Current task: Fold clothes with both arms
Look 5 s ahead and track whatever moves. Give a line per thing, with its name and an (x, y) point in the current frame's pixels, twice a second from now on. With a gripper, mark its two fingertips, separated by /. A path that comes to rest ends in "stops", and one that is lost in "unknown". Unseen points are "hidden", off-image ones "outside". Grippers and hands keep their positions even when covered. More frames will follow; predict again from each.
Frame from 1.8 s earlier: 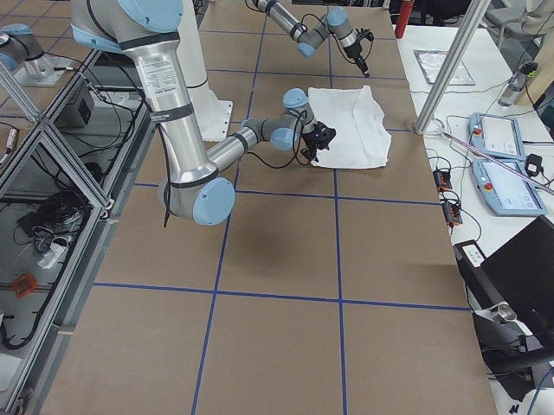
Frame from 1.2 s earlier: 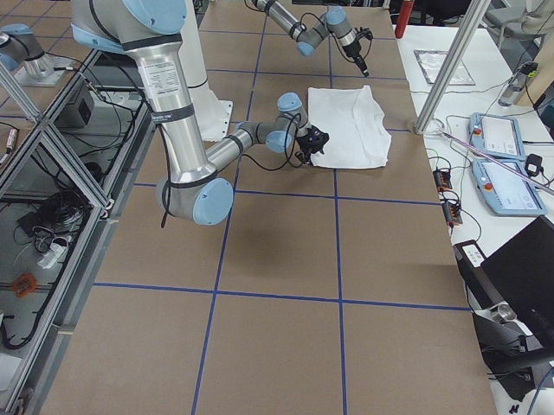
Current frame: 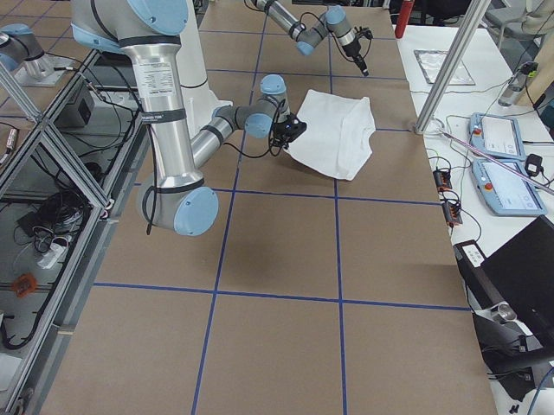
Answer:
white garment: (333, 134) (307, 141) (281, 149) (268, 152) (268, 152) (269, 152) (271, 150) (274, 147) (290, 142) (305, 136) (319, 131)
robot's left gripper: (365, 73)/(367, 76) (357, 74)/(359, 77) (335, 82)/(337, 83) (300, 92)/(305, 92) (282, 104)/(288, 106) (280, 105)/(286, 108) (283, 106)/(283, 106) (298, 101)/(298, 101) (344, 95)/(344, 95) (366, 98)/(367, 98) (363, 93)/(368, 94)
robot's right gripper: (287, 148)/(287, 149) (229, 149)/(229, 149) (208, 148)/(205, 149) (242, 131)/(227, 140) (275, 114)/(260, 126) (282, 114)/(268, 126) (283, 115)/(268, 128) (284, 115)/(268, 127) (284, 114)/(269, 126) (289, 114)/(274, 128) (282, 119)/(269, 132)

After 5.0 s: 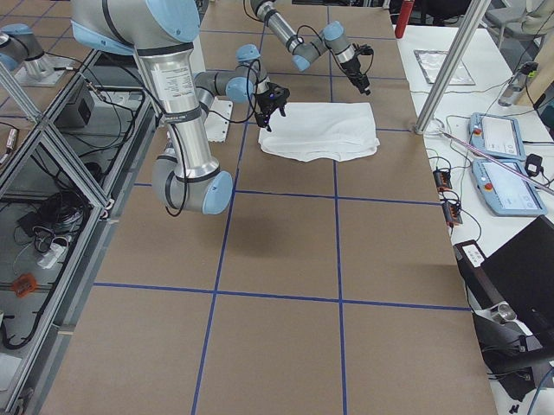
robot's right gripper: (283, 118)/(270, 131) (279, 128)/(266, 141) (276, 134)/(263, 146) (274, 136)/(262, 147) (274, 138)/(263, 149) (272, 141)/(260, 151) (269, 138)/(258, 148) (272, 138)/(261, 148) (271, 139)/(261, 148) (269, 144)/(264, 148) (267, 145)/(267, 145)

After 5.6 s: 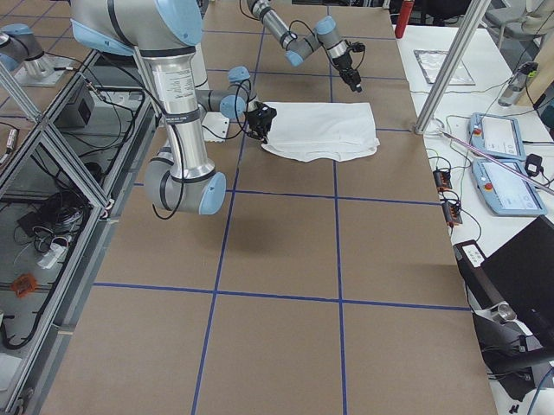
robot's left gripper: (355, 91)/(360, 92) (354, 91)/(359, 92) (353, 92)/(358, 93) (353, 92)/(358, 93) (353, 92)/(358, 93) (352, 91)/(357, 92) (351, 91)/(356, 92) (350, 91)/(356, 91) (348, 89)/(354, 90) (346, 89)/(352, 89) (321, 94)/(327, 94)

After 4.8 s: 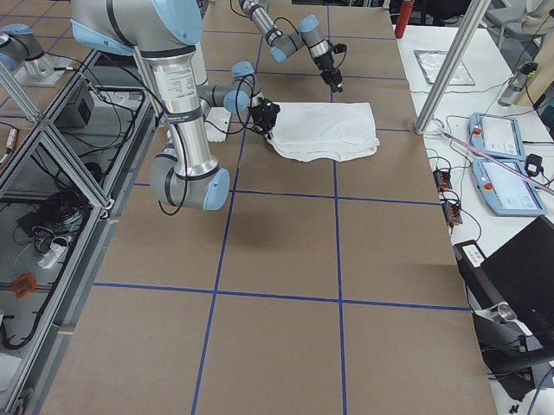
robot's left gripper: (335, 92)/(340, 92) (295, 96)/(301, 96) (270, 101)/(275, 103) (263, 102)/(269, 104) (262, 105)/(265, 106) (259, 102)/(259, 102) (250, 84)/(250, 84) (281, 80)/(281, 80) (312, 83)/(313, 83) (335, 90)/(336, 90) (354, 85)/(361, 88)
robot's right gripper: (271, 138)/(270, 139) (265, 140)/(264, 141) (265, 140)/(263, 141) (264, 140)/(263, 141) (264, 140)/(263, 141) (259, 138)/(258, 139) (250, 130)/(249, 131) (271, 122)/(270, 123) (304, 124)/(303, 125) (330, 129)/(329, 130) (361, 133)/(356, 140)

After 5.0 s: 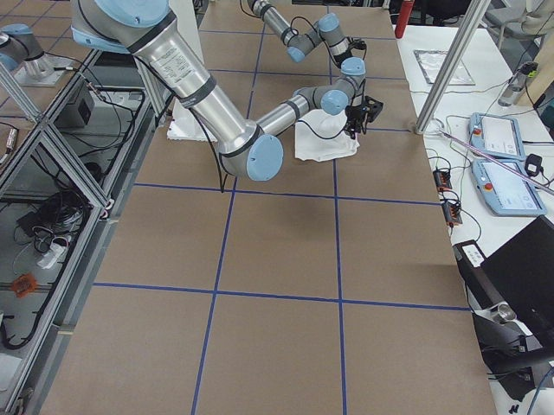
robot's left gripper: (354, 86)/(360, 89) (355, 79)/(362, 83) (350, 53)/(348, 59) (342, 14)/(336, 22) outside/(325, 2) outside outside/(309, 1) stops
robot's right gripper: (358, 134)/(354, 139) (375, 146)/(367, 163) (370, 188)/(368, 210) (357, 242)/(359, 271) (330, 262)/(331, 294) (321, 264)/(323, 295) (310, 259)/(312, 289) (310, 255)/(311, 285) (309, 252)/(310, 282) (310, 247)/(312, 277) (302, 245)/(304, 274)

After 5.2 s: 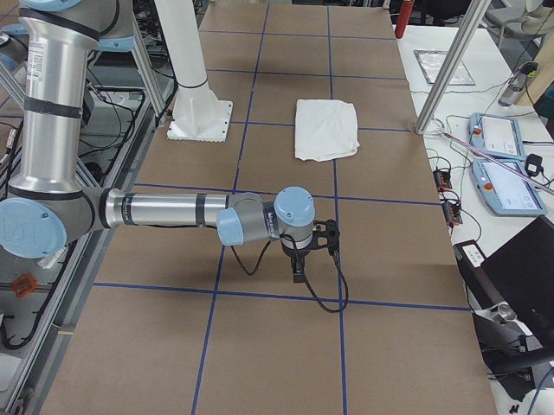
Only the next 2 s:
robot's right gripper: (297, 247)/(299, 276) (294, 251)/(296, 280) (299, 244)/(302, 272) (305, 239)/(308, 268) (304, 239)/(308, 268)

